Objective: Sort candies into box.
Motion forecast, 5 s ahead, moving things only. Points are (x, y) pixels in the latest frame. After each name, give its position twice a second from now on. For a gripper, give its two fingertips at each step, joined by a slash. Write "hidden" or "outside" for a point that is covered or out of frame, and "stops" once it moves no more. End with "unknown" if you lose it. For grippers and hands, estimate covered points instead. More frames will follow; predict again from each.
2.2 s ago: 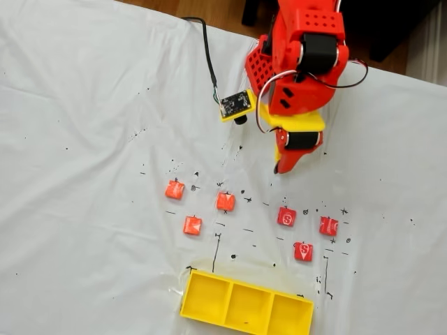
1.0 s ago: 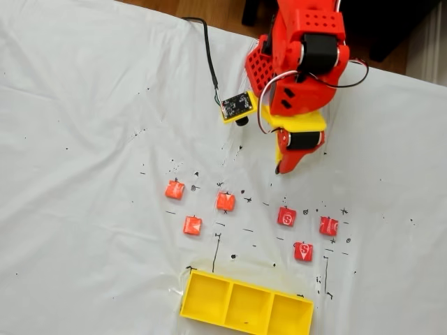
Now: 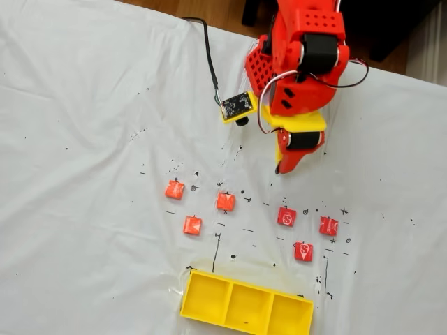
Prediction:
red and yellow gripper: (277, 170)/(278, 173) (281, 170)/(283, 173) (293, 160)/(295, 164) (322, 144)/(324, 148) (347, 155)/(349, 160) (351, 190)/(353, 194) (346, 194)/(347, 199) (339, 205)/(340, 214) (332, 211)/(332, 231) (328, 213)/(328, 245) (326, 215)/(326, 246)

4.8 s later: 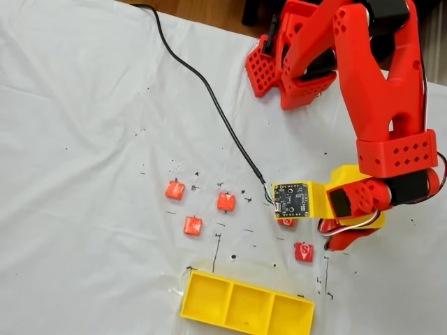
red wrapped candy: (329, 226) (329, 226) (329, 226) hidden hidden hidden (332, 248) (314, 273) (293, 307) (289, 316) (282, 323)
red and yellow gripper: (327, 214)/(327, 248) (325, 216)/(324, 244) (325, 217)/(325, 247) (326, 219)/(326, 252) (327, 222)/(327, 253) (329, 223)/(329, 240) (330, 235)/(331, 252) (314, 266)/(315, 286) (292, 300)/(294, 322) (291, 306)/(296, 331) (292, 306)/(305, 334)

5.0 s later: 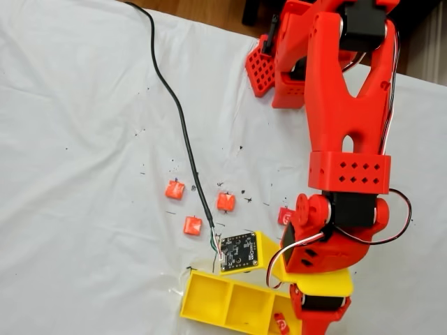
red wrapped candy: hidden hidden (303, 252) (303, 252) (303, 252) (303, 252) hidden hidden hidden hidden (246, 296)
red and yellow gripper: (292, 306)/(305, 334) (301, 253)/(300, 272) (309, 241)/(312, 275) (305, 241)/(305, 279) (302, 243)/(301, 278) (302, 243)/(302, 263) (284, 265)/(283, 283) (262, 293)/(258, 312) (250, 305)/(247, 325) (250, 302)/(251, 327) (253, 289)/(258, 316)

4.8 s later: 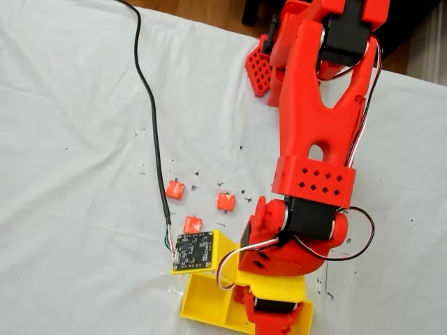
red and yellow gripper: (250, 302)/(257, 334) (258, 268)/(260, 288) (277, 218)/(276, 229) (285, 206)/(287, 244) (285, 207)/(288, 248) (286, 208)/(287, 243) (286, 207)/(286, 229) (252, 246)/(249, 266) (209, 282)/(205, 301) (208, 284)/(203, 317) (209, 278)/(202, 322)

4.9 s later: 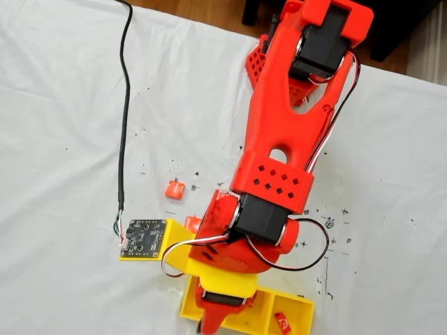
orange wrapped candy: hidden hidden hidden (226, 202) hidden hidden hidden hidden hidden hidden (293, 295)
red and yellow gripper: (208, 285)/(200, 331) (214, 252)/(209, 285) (220, 219)/(217, 240) (226, 186)/(226, 195) (227, 188)/(226, 210) (228, 191)/(226, 225) (227, 192)/(226, 225) (227, 194)/(226, 227) (228, 194)/(226, 216) (247, 221)/(244, 239) (285, 276)/(286, 299)

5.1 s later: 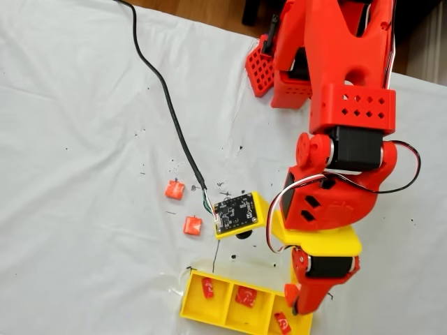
red wrapped candy: (282, 323) (282, 323) (284, 317) (287, 305) stops
orange wrapped candy: (293, 295) (292, 307) (287, 317) (277, 320) stops
red and yellow gripper: (293, 287)/(295, 311) (292, 299)/(295, 323) (294, 308)/(304, 332) (298, 309)/(321, 334) (298, 285)/(306, 301) (278, 255)/(277, 264) (230, 226)/(229, 234) (199, 216)/(196, 230) (195, 215)/(189, 245) (192, 215)/(184, 254) (193, 216)/(188, 253)

